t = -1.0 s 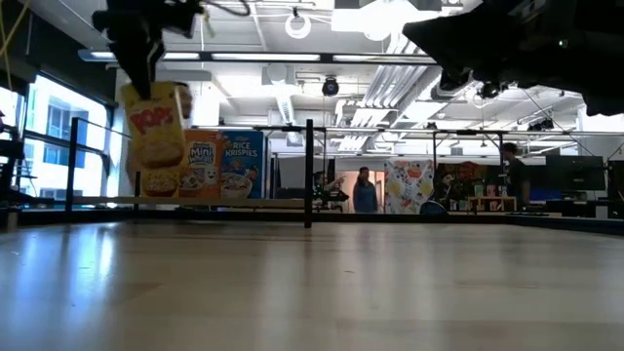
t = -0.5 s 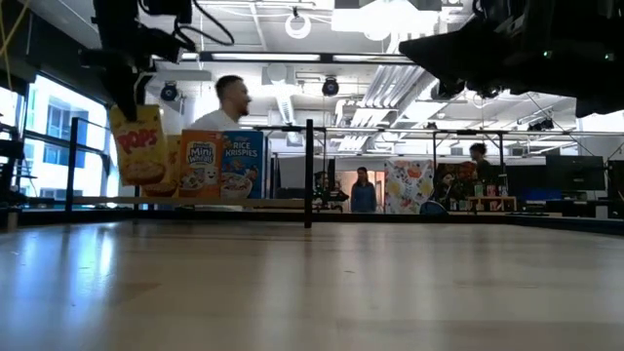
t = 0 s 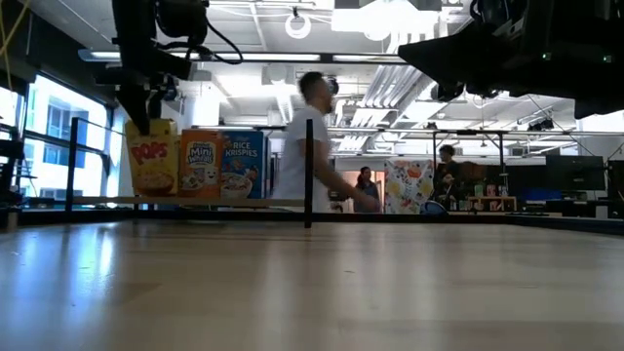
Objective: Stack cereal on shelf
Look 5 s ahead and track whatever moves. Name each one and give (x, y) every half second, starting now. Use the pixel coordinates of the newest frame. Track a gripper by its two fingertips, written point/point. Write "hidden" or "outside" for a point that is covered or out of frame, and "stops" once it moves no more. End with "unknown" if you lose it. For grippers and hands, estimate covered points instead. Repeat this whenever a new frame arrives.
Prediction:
robot's left gripper: (155, 131)/(147, 134) (157, 130)/(146, 135) (155, 105)/(149, 111) (197, 62)/(197, 62) (218, 67)/(218, 67) (195, 86)/(195, 86) (172, 100)/(172, 100) (170, 90)/(170, 90) (170, 95)/(170, 95) (167, 109)/(167, 109) (167, 109)/(167, 109)
robot's right gripper: (400, 50)/(400, 50) (400, 50)/(400, 50) (400, 50)/(400, 50) (400, 63)/(400, 63) (405, 100)/(405, 100) (423, 126)/(423, 126) (439, 124)/(439, 124) (460, 108)/(460, 108) (471, 104)/(471, 104) stops

